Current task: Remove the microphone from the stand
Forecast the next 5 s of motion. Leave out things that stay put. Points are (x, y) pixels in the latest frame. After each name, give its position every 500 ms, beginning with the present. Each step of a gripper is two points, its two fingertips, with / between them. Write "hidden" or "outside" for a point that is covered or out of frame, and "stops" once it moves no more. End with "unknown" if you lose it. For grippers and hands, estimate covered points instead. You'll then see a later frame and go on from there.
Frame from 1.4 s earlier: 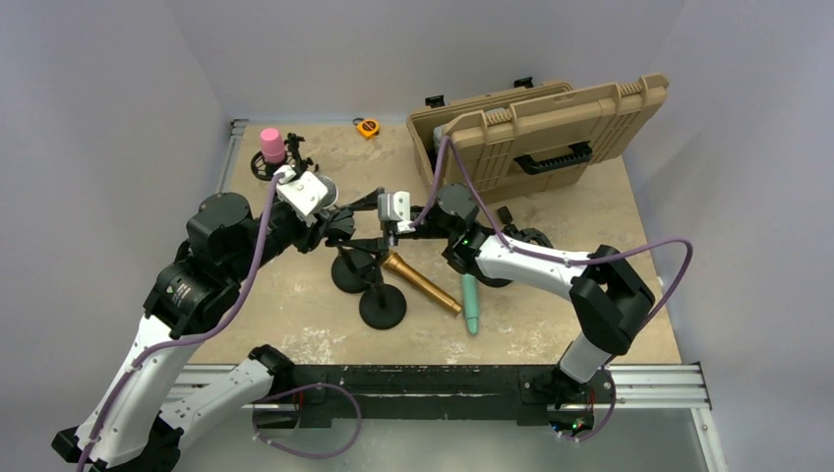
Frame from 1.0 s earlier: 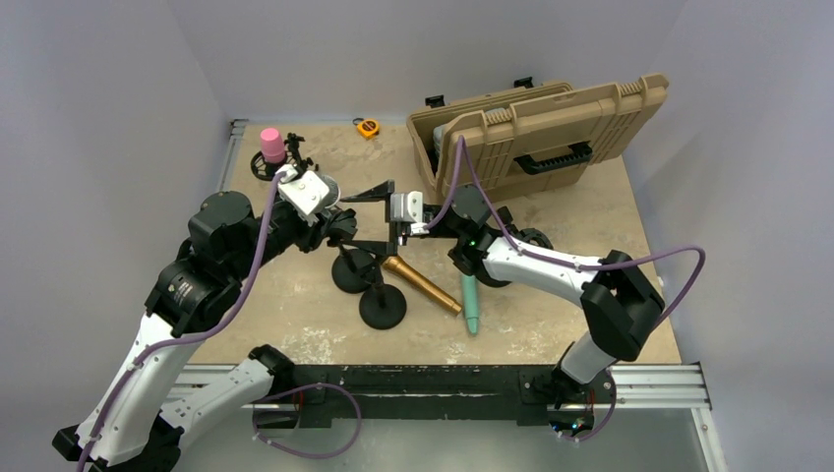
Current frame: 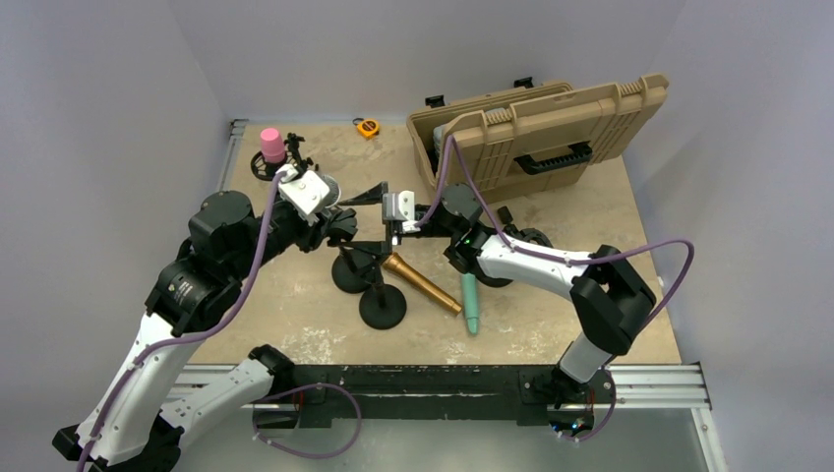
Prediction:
glitter microphone with silver head: (318, 216) (318, 216) (318, 215) (319, 213) (314, 204) (305, 195) (321, 204) (326, 206) (320, 201) (267, 196) (288, 240)
black round-base stand with ring clip: (344, 252) (344, 251) (344, 247) (344, 239) (334, 238) (322, 235) (331, 243) (332, 244) (330, 240) (331, 236) (335, 228)
robot's left gripper: (327, 194)/(342, 208) (326, 194)/(341, 209) (327, 193)/(342, 208) (328, 194)/(342, 210) (326, 183)/(340, 201) (316, 169)/(332, 187) (334, 182)/(348, 200) (339, 184)/(352, 202) (338, 185)/(351, 204) (288, 163)/(306, 183) (298, 228)/(316, 234)
robot's right gripper: (338, 241)/(338, 206) (337, 238)/(337, 210) (336, 238)/(337, 206) (336, 229)/(337, 213) (331, 233)/(332, 211) (322, 227)/(322, 203) (329, 235)/(329, 212) (329, 240)/(330, 200) (328, 233)/(328, 216) (325, 219)/(329, 197) (332, 205)/(341, 184)

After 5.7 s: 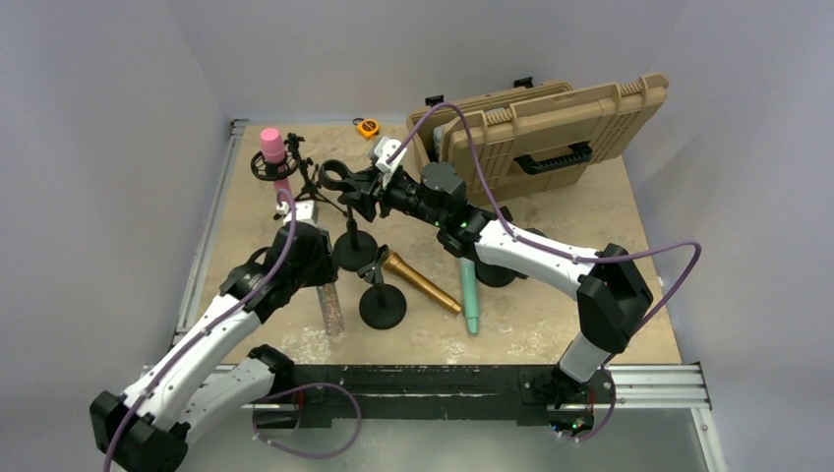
glitter microphone with silver head: (326, 288) (339, 302) (340, 309) (340, 309) (340, 309) (340, 309) (340, 309) (337, 310) (331, 313) (326, 315) (325, 316)
black round-base stand with ring clip: (348, 218) (348, 218) (349, 218) (349, 216) (349, 214) (349, 214) (350, 220) (350, 227) (349, 231) stops
robot's left gripper: (320, 267)/(336, 265) (335, 285)/(351, 283) (328, 283)/(356, 278) (306, 225)/(341, 224) (304, 194)/(333, 177) (330, 184)/(346, 165) (340, 180)/(349, 170) (344, 210)/(357, 200) (318, 193)/(352, 181) (258, 136)/(307, 129) (243, 135)/(273, 130)
robot's right gripper: (344, 194)/(356, 175) (343, 194)/(356, 175) (343, 194)/(355, 176) (337, 198)/(361, 165) (344, 185)/(373, 146) (376, 192)/(409, 153) (377, 199)/(408, 161) (368, 205)/(398, 168) stops

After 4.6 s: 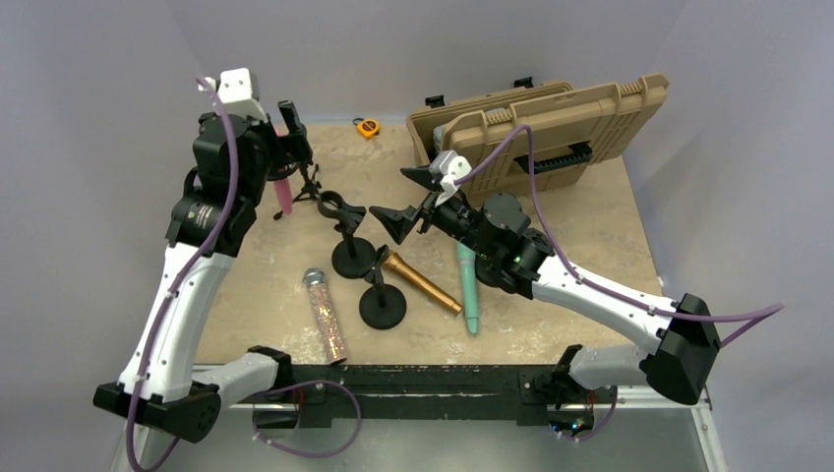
pink microphone: (278, 171) (278, 171) (278, 171) (278, 171) (276, 158) (262, 125) hidden (249, 270) (276, 294) (300, 310) (314, 317)
robot's left gripper: (252, 133)/(302, 127) (246, 135)/(275, 130) (262, 139)/(286, 136) (264, 144)/(285, 142) (262, 140)/(283, 138) (259, 77)/(284, 78) (172, 121)/(202, 115) (223, 224)/(246, 219) (253, 264)/(271, 254) (272, 292)/(286, 279) (268, 297)/(294, 272)

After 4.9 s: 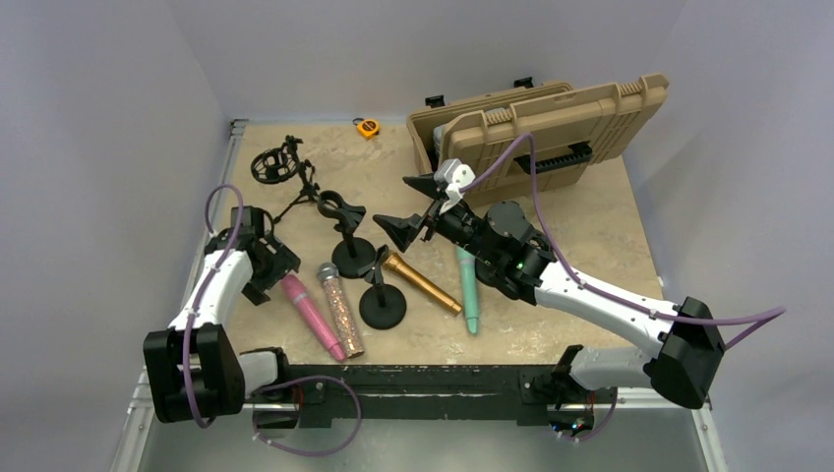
pink microphone: (314, 317) (314, 317) (312, 318) (307, 321) (300, 326) stops
robot's left gripper: (268, 297)/(294, 272) (243, 242)/(270, 217) (254, 190)/(280, 161) (282, 181)/(295, 158) (273, 177)/(285, 160) (267, 173)/(281, 158) (247, 173)/(282, 152) (236, 158)/(277, 137) (268, 135)/(300, 133) (274, 141)/(298, 142) (278, 141)/(292, 144)
robot's right gripper: (374, 215)/(403, 179) (372, 217)/(401, 180) (364, 218)/(391, 181) (364, 209)/(394, 175) (332, 138)/(372, 109) (286, 144)/(316, 106) (288, 150)/(317, 111) (323, 132)/(363, 90) (353, 160)/(390, 117) (364, 165)/(400, 121) (363, 173)/(398, 131)

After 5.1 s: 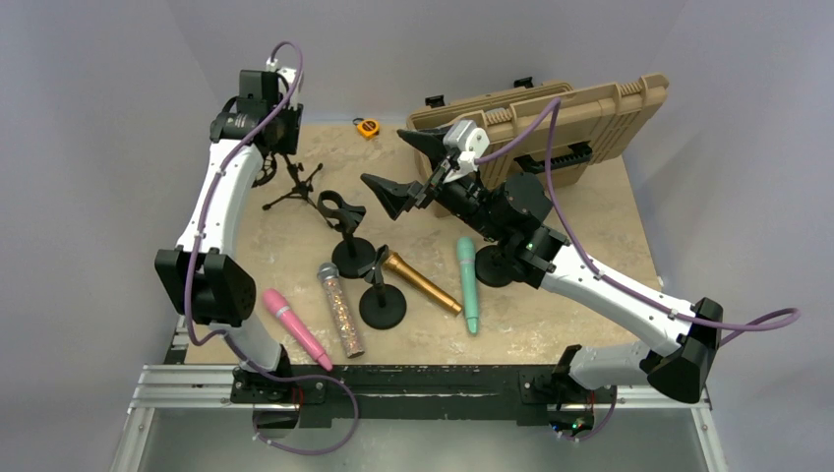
black tripod stand with shock mount: (283, 175) (294, 172) (294, 170) (293, 169) (291, 167) (288, 163) (284, 156) stops
robot's left gripper: (278, 142)/(293, 146) (293, 141)/(307, 148) (290, 136)/(329, 148) (267, 140)/(306, 138) (283, 225)/(313, 207) (310, 222)/(320, 215) (324, 207)/(324, 206) (285, 198)/(298, 182) (265, 148)/(279, 129) (277, 150)/(291, 134) (275, 135)/(288, 122)
robot's right gripper: (363, 174)/(397, 131) (362, 174)/(397, 131) (350, 177)/(383, 137) (351, 178)/(384, 138) (355, 186)/(386, 145) (372, 184)/(404, 140) (372, 188)/(404, 144) (367, 190)/(398, 148) stops

